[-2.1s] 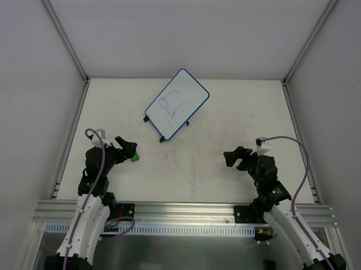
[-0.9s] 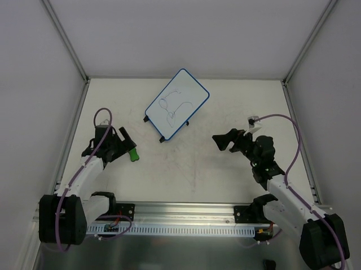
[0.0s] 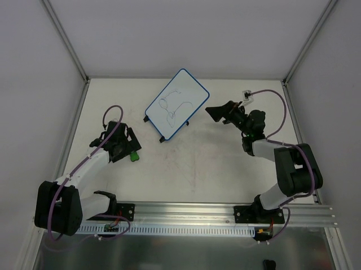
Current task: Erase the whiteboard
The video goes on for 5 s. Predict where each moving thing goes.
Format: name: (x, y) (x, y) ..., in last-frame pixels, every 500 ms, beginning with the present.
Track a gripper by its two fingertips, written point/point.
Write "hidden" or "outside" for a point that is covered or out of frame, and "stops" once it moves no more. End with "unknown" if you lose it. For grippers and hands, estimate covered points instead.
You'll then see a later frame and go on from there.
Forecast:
robot's right gripper: (207, 108)/(215, 108) (200, 99)/(207, 99) (196, 100)/(202, 100) (197, 96)/(198, 96) (196, 98)/(196, 98) stops

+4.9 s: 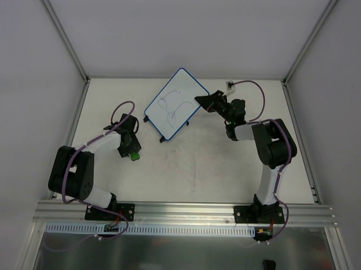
green bone-shaped eraser: (134, 154) (134, 154) (134, 154) (138, 131) (159, 97) (174, 85) (179, 82) (179, 85) (165, 98) (167, 95) (176, 90)
robot's left gripper: (130, 154)/(137, 151) (130, 153)/(136, 150) (132, 153)/(136, 151) (136, 131)/(140, 130) (159, 92)/(162, 90) (173, 85)/(176, 84) (178, 82)/(182, 82) (179, 85)/(182, 84) (165, 98)/(168, 98) (166, 95)/(169, 95) (176, 89)/(179, 89)

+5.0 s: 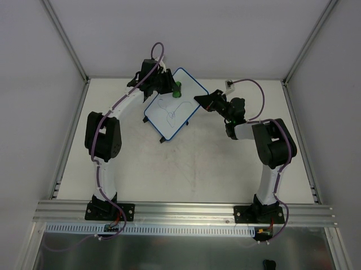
green bone-shaped eraser: (177, 89) (158, 103) (158, 106) (169, 104) (168, 109) (175, 114) (175, 117) (168, 123) (173, 123) (168, 127) (165, 125)
robot's left gripper: (175, 89)/(178, 89) (156, 106)/(159, 105) (158, 106)/(161, 105) (171, 105)/(174, 104) (166, 109)/(169, 108) (175, 114)/(178, 113) (173, 119)/(176, 118) (166, 124)/(169, 123) (173, 124)/(176, 123) (166, 127)/(169, 126) (164, 126)/(167, 124)

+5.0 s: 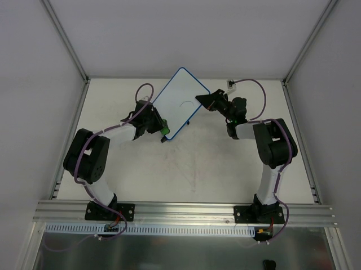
green bone-shaped eraser: (164, 127) (180, 104) (188, 101) (180, 106) (175, 107) (183, 108) (187, 105) (172, 104) (147, 122) (136, 147) (135, 148)
robot's left gripper: (163, 127)/(166, 126) (178, 104)/(181, 103) (192, 101)/(195, 101) (174, 107)/(178, 107) (176, 106)/(180, 106) (185, 109)/(188, 111) (189, 108)/(192, 110) (172, 100)/(175, 101) (144, 118)/(148, 117) (135, 146)/(138, 144) (134, 147)/(137, 145)

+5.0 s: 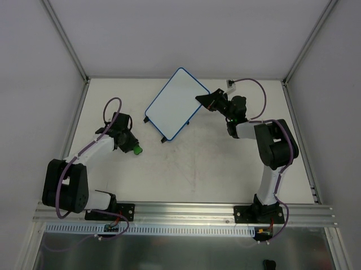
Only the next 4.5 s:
robot's left gripper: (134, 147)/(137, 145) (131, 154)/(142, 146) (128, 153)/(143, 142) (128, 151)/(143, 140) (128, 150)/(143, 140) (128, 150)/(143, 140) (126, 146)/(141, 136) (119, 146)/(134, 136) (117, 155)/(133, 147) (118, 155)/(134, 148)
robot's right gripper: (196, 97)/(196, 98) (195, 97)/(196, 98) (194, 97)/(194, 97) (190, 101)/(192, 102) (187, 102)/(193, 103) (186, 102)/(195, 103) (194, 109)/(202, 110) (202, 120)/(212, 118) (213, 153)/(225, 150) (215, 155)/(227, 152)

